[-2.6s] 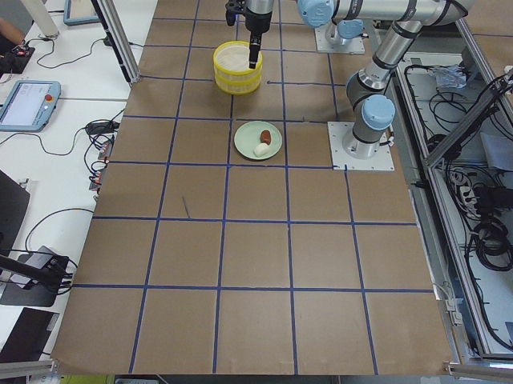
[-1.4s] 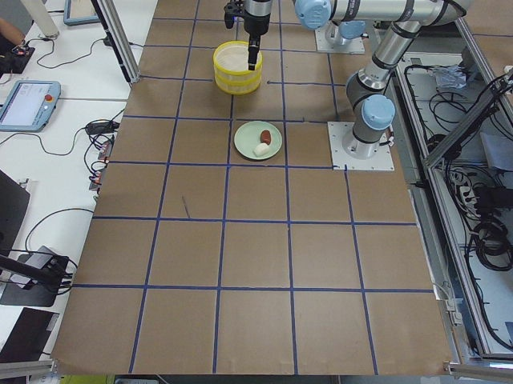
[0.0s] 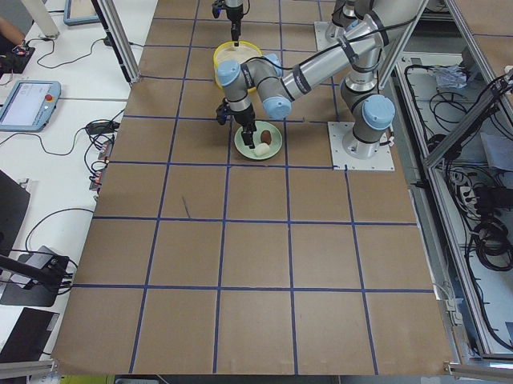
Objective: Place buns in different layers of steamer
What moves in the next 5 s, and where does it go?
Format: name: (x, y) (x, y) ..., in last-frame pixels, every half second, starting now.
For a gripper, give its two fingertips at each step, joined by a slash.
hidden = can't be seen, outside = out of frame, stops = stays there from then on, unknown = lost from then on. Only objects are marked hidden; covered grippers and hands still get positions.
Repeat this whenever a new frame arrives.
white bun: (261, 149) (261, 149) (261, 149) (251, 134) (239, 111) (237, 95) (236, 84) (237, 80) (238, 77) stops
yellow steamer layer: (237, 62) (237, 58) (236, 55) (233, 39) (230, 21) (231, 17) (232, 15) (232, 15) (232, 15) (231, 17) (229, 21)
robot's left gripper: (253, 149)/(255, 134) (256, 155)/(257, 140) (259, 154)/(260, 145) (245, 141)/(245, 140) (237, 101)/(237, 100) (235, 89)/(235, 88) (234, 78)/(234, 77) (224, 73)/(224, 72) (235, 65)/(235, 64) (240, 67)/(239, 61) (233, 73)/(232, 58)
robot's right gripper: (239, 48)/(240, 38) (241, 49)/(242, 44) (241, 44)/(241, 43) (236, 23)/(236, 22) (233, 5)/(233, 5) stops

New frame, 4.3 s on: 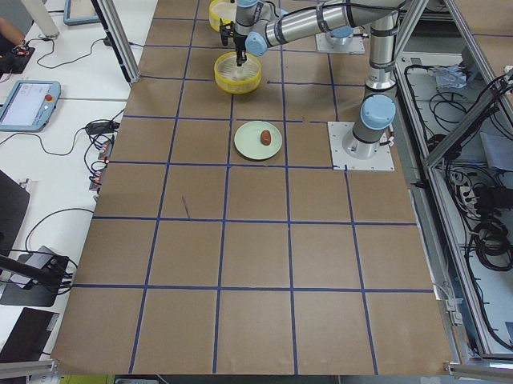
yellow steamer layer: (232, 15) (230, 19) (230, 31) (233, 51) (237, 57) (238, 58) stops
robot's left gripper: (240, 67)/(239, 63) (238, 69)/(237, 56) (233, 76)/(233, 60) (252, 64)/(250, 47) (260, 65)/(259, 49) (261, 72)/(260, 56) (268, 99)/(266, 83) (273, 116)/(270, 99) (273, 121)/(268, 105) (267, 132)/(263, 117) (265, 140)/(262, 125)
robot's right gripper: (234, 4)/(234, 3) (234, 5)/(234, 4) (234, 17)/(235, 16) (242, 40)/(242, 38) (245, 43)/(245, 42) (245, 45)/(246, 44) (246, 46)/(246, 45) (246, 46)/(246, 45) (246, 46)/(246, 45) (244, 49)/(248, 39) (236, 40)/(240, 29)

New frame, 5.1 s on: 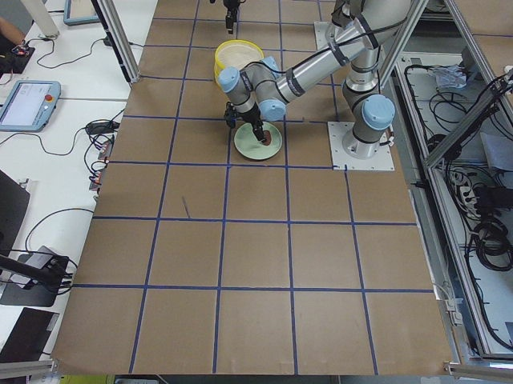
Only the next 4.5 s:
brown bun: (265, 138) (265, 138) (254, 130) (244, 94) (239, 60) (237, 47) stops
robot's left gripper: (265, 141)/(262, 126) (272, 142)/(270, 131) (261, 135)/(261, 132) (249, 96)/(248, 94) (245, 55)/(245, 53) (236, 45)/(235, 43) (236, 51)/(232, 39) (232, 68)/(232, 51) (256, 64)/(256, 48) (265, 64)/(265, 47)
robot's right gripper: (233, 36)/(237, 25) (217, 9)/outside outside outside outside stops

